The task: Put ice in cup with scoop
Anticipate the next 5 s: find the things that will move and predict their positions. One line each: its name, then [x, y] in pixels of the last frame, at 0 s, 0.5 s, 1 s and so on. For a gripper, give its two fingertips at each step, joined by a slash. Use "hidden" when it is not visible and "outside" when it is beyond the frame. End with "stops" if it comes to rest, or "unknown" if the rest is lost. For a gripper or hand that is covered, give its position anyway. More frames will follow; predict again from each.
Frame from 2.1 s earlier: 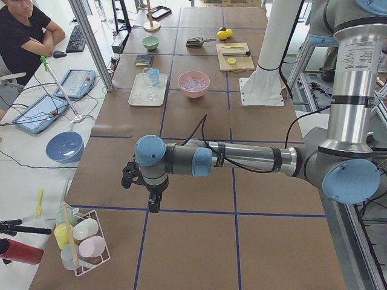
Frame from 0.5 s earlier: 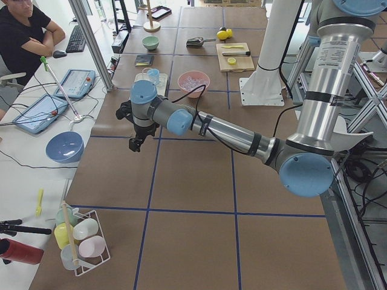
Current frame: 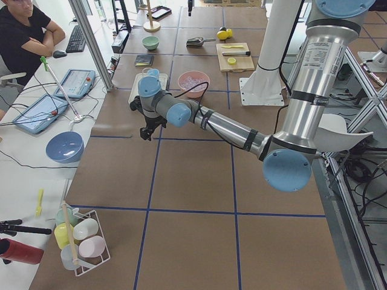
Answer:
metal ice scoop: [198, 42] [198, 42] [198, 42] [198, 42] [198, 42] [198, 42] [198, 42] [198, 41] [195, 38] [192, 35] [190, 36]
robot's left gripper: [149, 139]/[163, 128] [154, 136]/[167, 125] [155, 134]/[169, 123] [156, 134]/[170, 123] [157, 132]/[171, 122] [157, 131]/[171, 121] [158, 133]/[171, 122] [157, 132]/[171, 121] [157, 131]/[170, 120] [156, 130]/[170, 119] [156, 128]/[169, 118]
robot's right gripper: [189, 16]/[188, 12] [195, 22]/[195, 18] [202, 29]/[202, 24] [207, 40]/[206, 34] [208, 43]/[208, 38] [210, 45]/[210, 41] [210, 45]/[210, 42] [210, 45]/[210, 42] [209, 44]/[209, 42] [205, 40]/[205, 39] [201, 39]/[201, 38]

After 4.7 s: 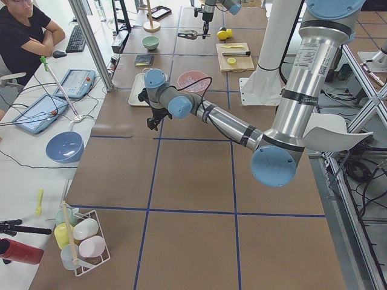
metal ice scoop: [191, 34] [189, 37] [187, 40] [186, 40] [186, 40] [186, 40] [186, 42] [186, 43] [187, 45] [189, 46] [190, 48]
robot's left gripper: [156, 129]/[170, 119] [156, 127]/[169, 117] [157, 121]/[172, 114] [168, 110]/[183, 106] [177, 105]/[192, 103] [185, 102]/[199, 99] [188, 103]/[202, 100] [188, 101]/[202, 98] stops
robot's right gripper: [203, 39]/[203, 38] [202, 40]/[201, 39] [199, 38]/[198, 36] [196, 33]/[194, 32] [195, 32]/[193, 30] [195, 31]/[192, 30] [194, 32]/[192, 30] [193, 31]/[190, 30] [193, 32]/[191, 31] [194, 33]/[191, 32] [197, 35]/[194, 34]

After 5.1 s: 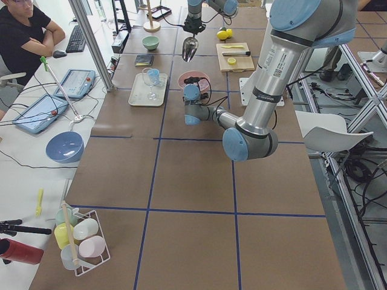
metal ice scoop: [190, 48] [192, 55] [194, 62] [195, 63] [195, 65] [196, 67] [196, 69] [196, 70] [195, 71] stops
robot's right gripper: [197, 35]/[194, 34] [198, 38]/[195, 37] [199, 44]/[196, 43] [199, 43]/[196, 43] [200, 46]/[197, 45] [201, 49]/[198, 48] [201, 53]/[198, 52] [199, 57]/[196, 57] [198, 60]/[195, 59] [197, 62]/[194, 61] [196, 66]/[193, 65]

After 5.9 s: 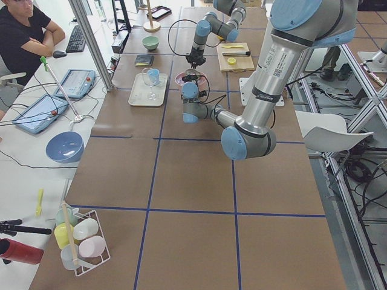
metal ice scoop: [192, 74] [192, 70] [192, 67] [188, 61] [180, 54] [173, 47] [170, 49] [166, 51] [163, 53] [163, 55] [163, 57]
robot's left gripper: [188, 98]/[201, 95] [188, 97]/[201, 95] [187, 98]/[201, 96] [186, 99]/[199, 97] [177, 105]/[191, 102] [162, 115]/[177, 111] [148, 127]/[163, 121] [140, 130]/[155, 122] [135, 139]/[149, 128] stops
robot's right gripper: [195, 68]/[192, 67] [195, 65]/[192, 65] [195, 63]/[192, 62] [194, 58]/[191, 57] [190, 50]/[187, 49] [185, 45]/[182, 45] [179, 46]/[177, 44] [175, 48]/[173, 46] [178, 52]/[177, 50] [180, 53]/[179, 51] [179, 55]/[178, 53]

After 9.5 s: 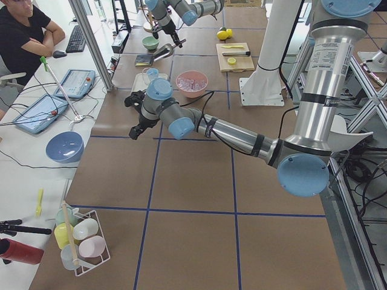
metal ice scoop: [166, 51] [172, 35] [176, 26] [181, 25] [188, 30] [192, 35] [194, 38] [194, 40] stops
robot's left gripper: [135, 138]/[150, 127] [138, 150]/[152, 138] [143, 172]/[153, 157] [151, 185]/[158, 168] [151, 185]/[159, 168] [151, 186]/[159, 168] [151, 185]/[159, 168] [151, 185]/[158, 168] [150, 184]/[158, 167] [150, 185]/[158, 168] [153, 198]/[161, 179]
robot's right gripper: [181, 47]/[181, 46] [189, 34]/[188, 32] [190, 23]/[190, 22] [195, 26]/[195, 24] [201, 30]/[201, 29] [205, 36]/[205, 35] [206, 40]/[206, 38] [206, 41]/[206, 37] [199, 37]/[199, 31] [185, 26]/[185, 20] [182, 15]/[181, 11]

